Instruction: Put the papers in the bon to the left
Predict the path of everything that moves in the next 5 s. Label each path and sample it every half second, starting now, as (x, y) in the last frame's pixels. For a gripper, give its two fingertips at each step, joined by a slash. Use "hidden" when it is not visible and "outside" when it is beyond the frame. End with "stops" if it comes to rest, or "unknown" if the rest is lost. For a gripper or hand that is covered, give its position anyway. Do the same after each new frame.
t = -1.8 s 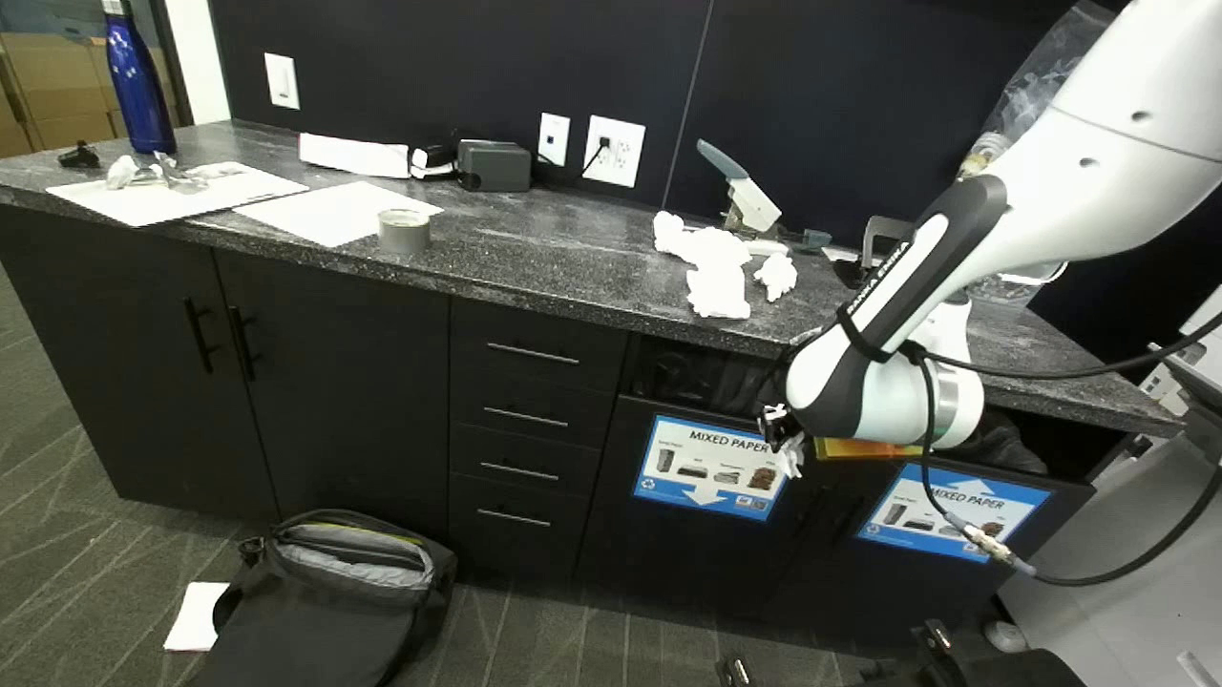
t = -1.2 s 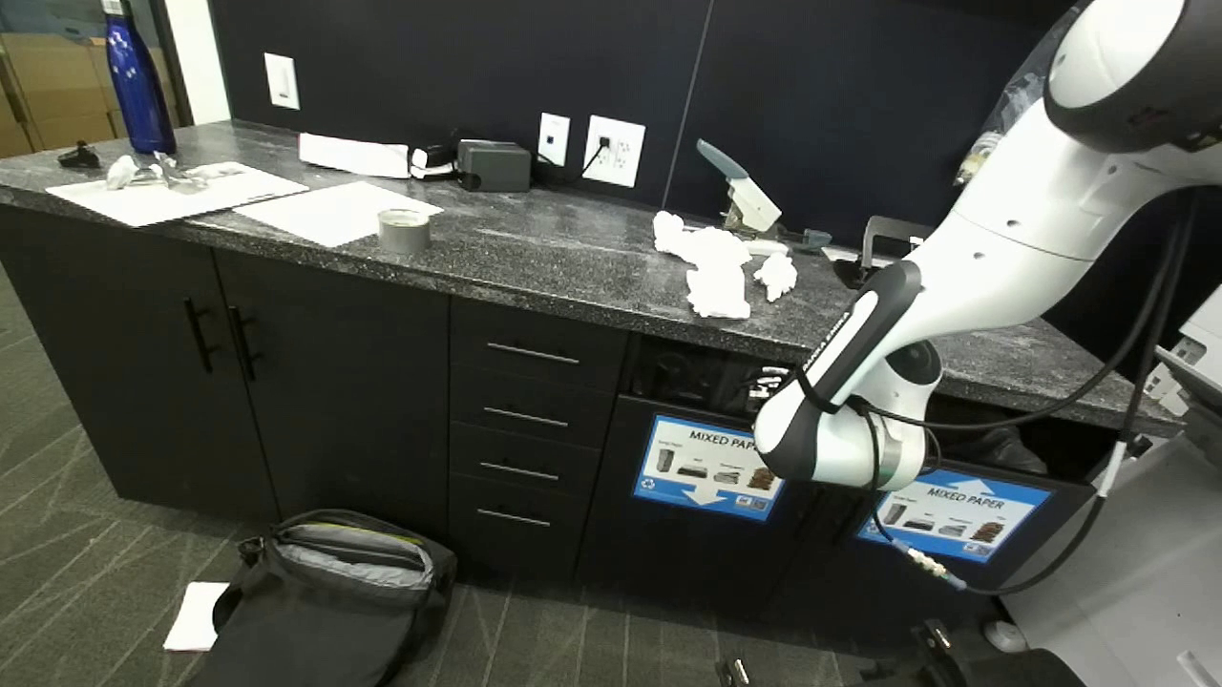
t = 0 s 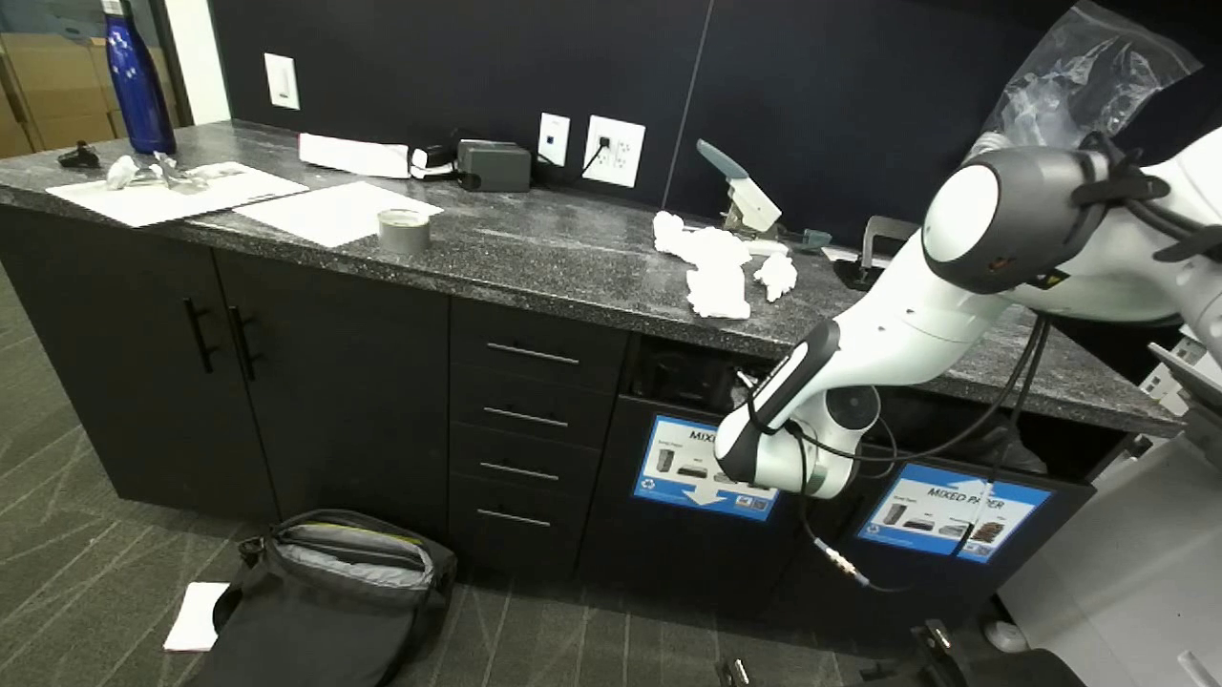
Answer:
crumpled white paper: (775, 277) (775, 277) (775, 277) (775, 277) (775, 277) (775, 277) (775, 277) (778, 276) (786, 277) (802, 285) (829, 298)
gripper: (765, 391)/(739, 380) (782, 411)/(739, 396) (794, 417)/(747, 405) (815, 426)/(764, 418) (829, 341)/(778, 328) (837, 277)/(789, 260) (805, 288)/(762, 268) (805, 286)/(764, 267) (801, 289)/(772, 280) (799, 293)/(792, 291) (826, 312)/(820, 312)

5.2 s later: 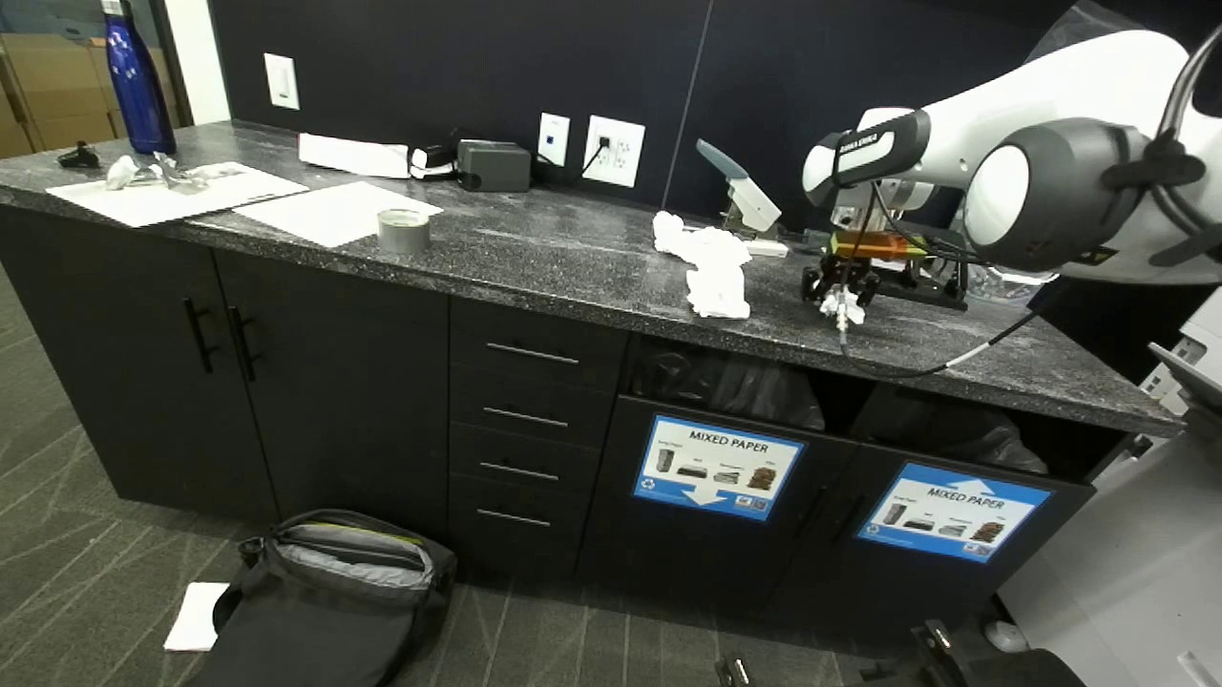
crumpled white paper: (842, 303) (866, 318) (880, 334) (867, 389) (847, 439) (802, 453) (762, 429) (756, 414) (749, 400) (741, 395) hidden
gripper: (835, 319)/(829, 319) (852, 340)/(846, 340) (858, 355)/(852, 354) (853, 398)/(848, 398) (824, 458)/(818, 457) (775, 453)/(766, 451) (747, 410)/(740, 408) (759, 416)/(753, 415) (750, 388)/(745, 387) (747, 385)/(741, 384) (753, 375)/(747, 374)

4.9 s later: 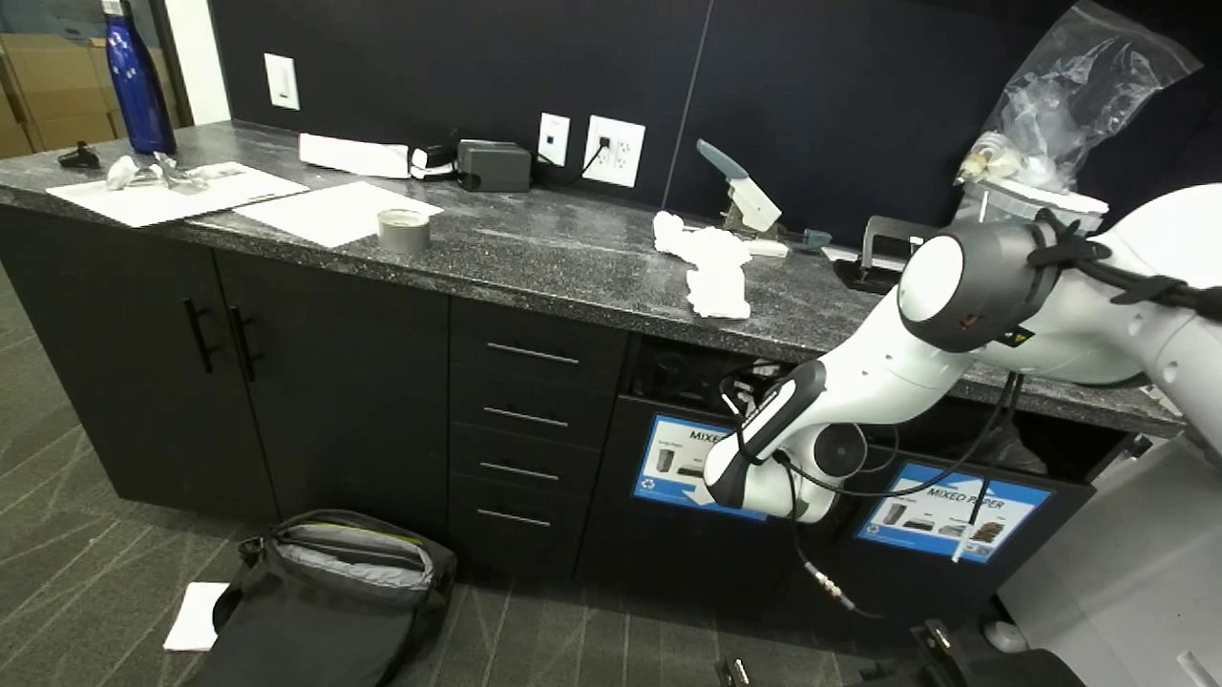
gripper: (752, 378)/(745, 376) (757, 400)/(734, 395) (766, 410)/(723, 403) (769, 424)/(724, 421) (784, 425)/(736, 426) (804, 362)/(752, 364) (803, 301)/(750, 296) (764, 310)/(715, 303) (755, 289)/(706, 282) (740, 296)/(692, 290) (731, 302)/(698, 298)

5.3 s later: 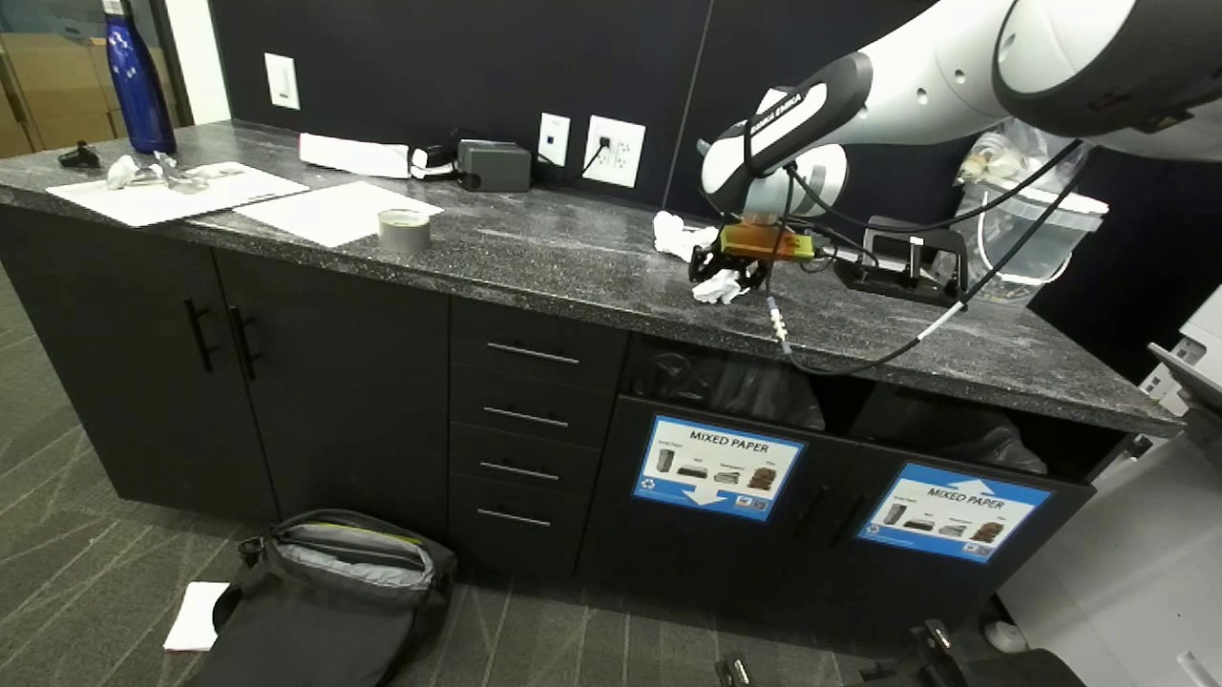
crumpled white paper: (718, 284) (751, 307) (770, 361) (787, 417) (789, 450) (753, 408) (746, 405) (736, 394) (725, 390) hidden hidden
gripper: (726, 300)/(708, 298) (747, 333)/(737, 334) (796, 394)/(786, 395) (813, 450)/(803, 451) (794, 472)/(783, 471) (758, 410)/(748, 408) (761, 415)/(752, 412) (749, 395)/(741, 392) (755, 396)/(729, 386) (760, 412)/(718, 397) (773, 415)/(726, 405)

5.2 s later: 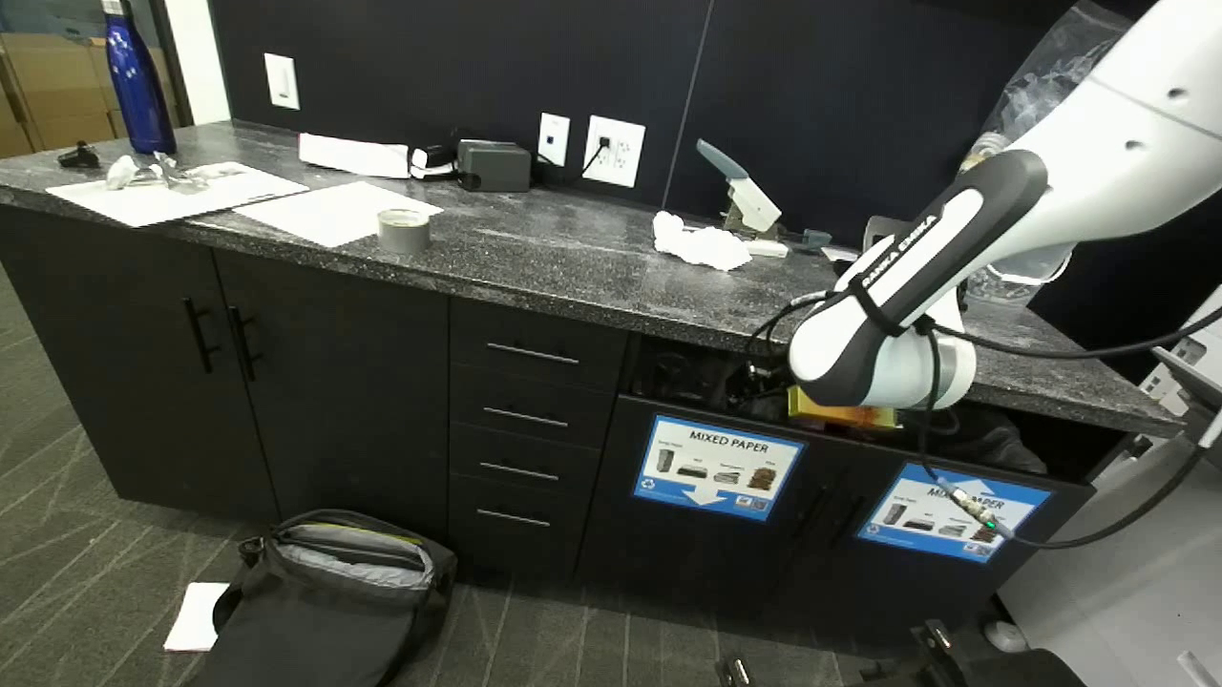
gripper: (779, 415)/(730, 408) (788, 349)/(743, 352) (788, 283)/(743, 281) (750, 281)/(708, 269) (733, 254)/(694, 232) (730, 241)/(693, 218) (745, 252)/(710, 230) (750, 254)/(715, 233) (748, 235)/(712, 215) (724, 240)/(687, 219) (714, 258)/(677, 237)

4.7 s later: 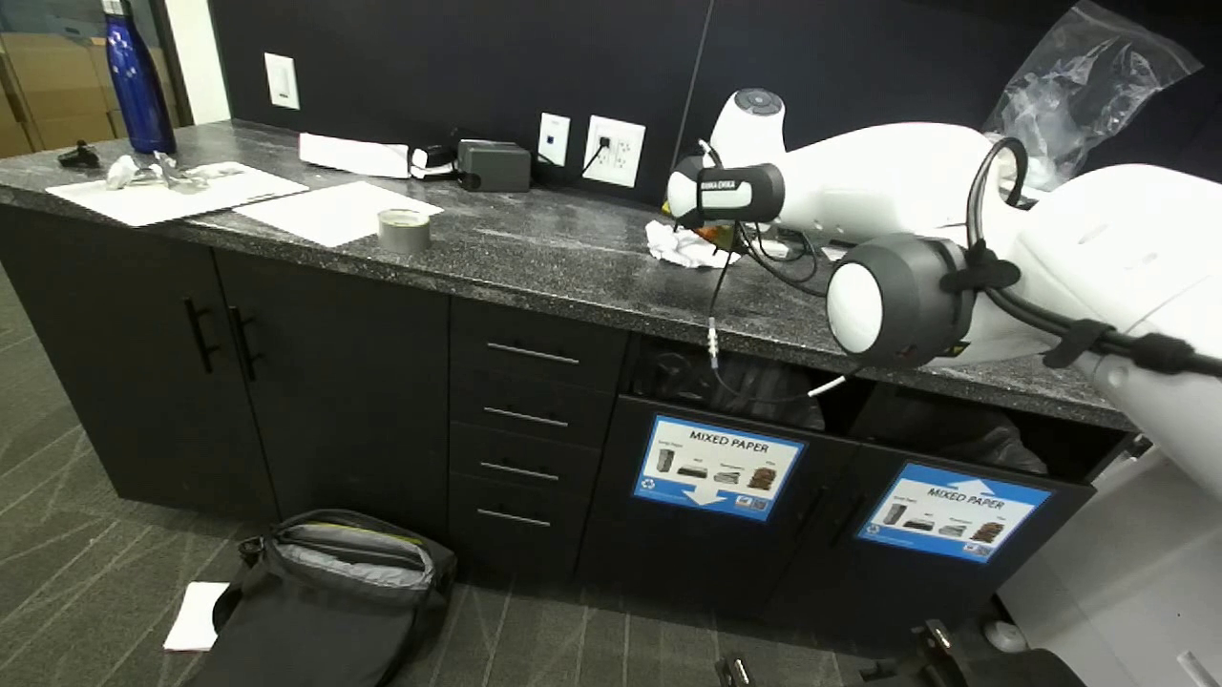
crumpled white paper: (687, 244) (689, 247) (691, 249) (698, 253) (711, 260) (722, 268) (750, 288) (811, 322) (869, 355) (889, 386) (910, 417)
gripper: (716, 251)/(679, 229) (714, 260)/(677, 240) (705, 259)/(684, 250) (704, 261)/(697, 259) (717, 268)/(709, 267) (726, 274)/(719, 275) (754, 293)/(747, 293) (819, 328)/(813, 328) (887, 357)/(882, 357) (926, 377)/(921, 378) (918, 413)/(914, 412)

